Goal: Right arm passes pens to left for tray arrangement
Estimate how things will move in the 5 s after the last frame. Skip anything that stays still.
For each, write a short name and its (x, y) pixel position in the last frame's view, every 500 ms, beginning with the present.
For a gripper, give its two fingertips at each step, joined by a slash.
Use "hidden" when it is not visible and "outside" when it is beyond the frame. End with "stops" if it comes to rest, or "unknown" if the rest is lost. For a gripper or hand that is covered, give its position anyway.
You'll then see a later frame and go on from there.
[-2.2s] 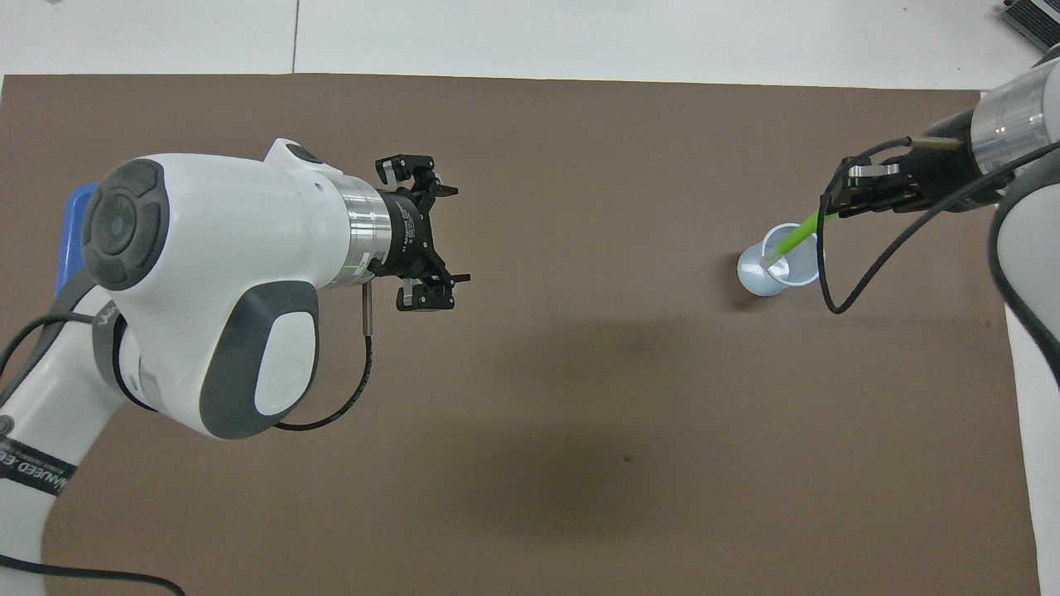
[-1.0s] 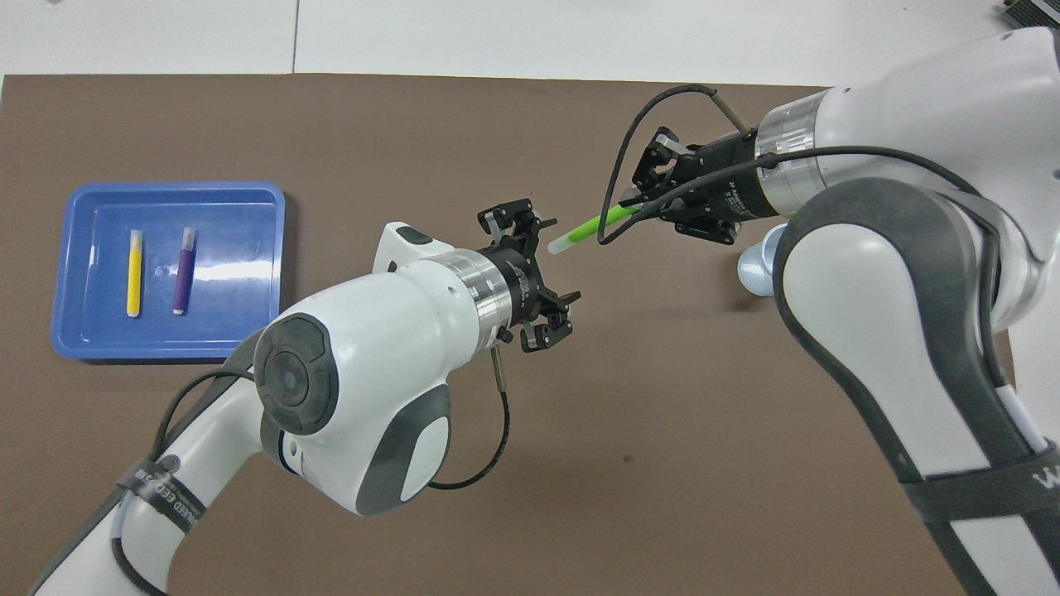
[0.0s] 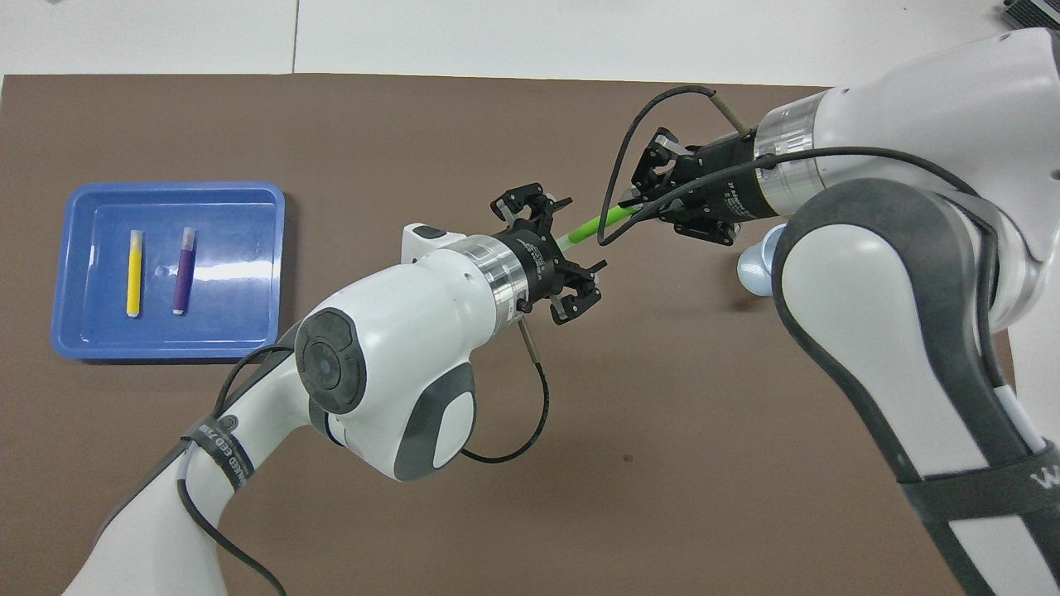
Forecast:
green pen: (596, 227) (596, 227) (596, 227) (596, 227) (596, 227) (596, 226) (595, 222) (571, 220) (519, 228) (467, 237) (413, 236)
robot's left gripper: (565, 199)/(597, 257) (581, 211)/(607, 260) (583, 200)/(608, 246) (586, 204)/(604, 238) (584, 200)/(600, 231) (590, 211)/(597, 225) (589, 211)/(596, 225) (582, 204)/(587, 219) (570, 235)/(569, 250) (484, 230)/(479, 243) (382, 219)/(374, 229)
robot's right gripper: (635, 212)/(625, 201) (634, 212)/(625, 201) (634, 212)/(624, 201) (634, 212)/(624, 201) (634, 212)/(624, 201) (634, 211)/(624, 201) (634, 212)/(624, 201) (666, 226)/(624, 177) (832, 226)/(762, 198) (953, 236)/(872, 223) (953, 237)/(871, 225)

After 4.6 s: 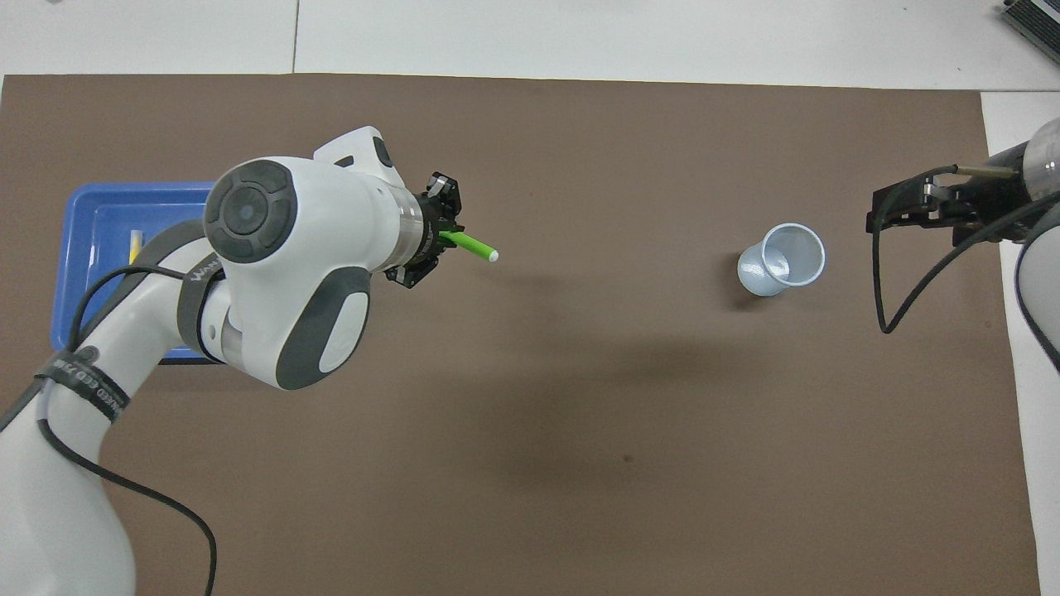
green pen: (457, 238) (403, 235) (269, 245) (229, 253) (225, 258) (235, 261) stops
robot's left gripper: (459, 225)/(454, 237) (360, 216)/(351, 226) (275, 234)/(264, 240) (227, 250)/(215, 251) (238, 253)/(226, 253) (243, 259)/(232, 259) (244, 259)/(228, 259) (243, 253)/(188, 255) (202, 249)/(135, 251) (209, 279)/(134, 278) (241, 277)/(163, 285)

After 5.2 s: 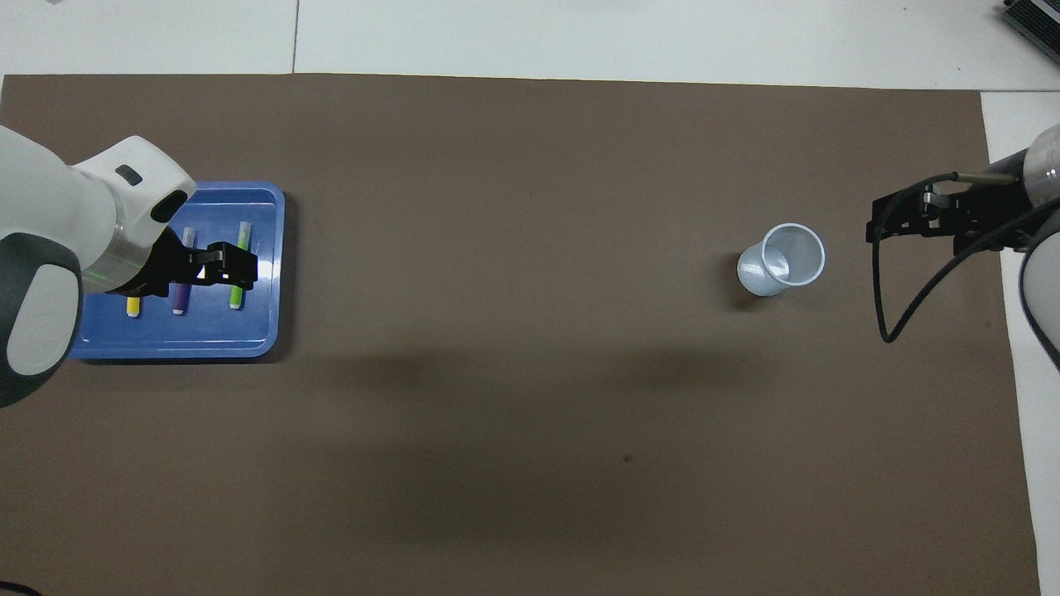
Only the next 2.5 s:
robot's left gripper: (257, 291)/(174, 298) (203, 250)/(119, 263) (223, 251)/(142, 262) (211, 259)/(128, 270) (214, 262)/(130, 270) (222, 263)/(138, 269)

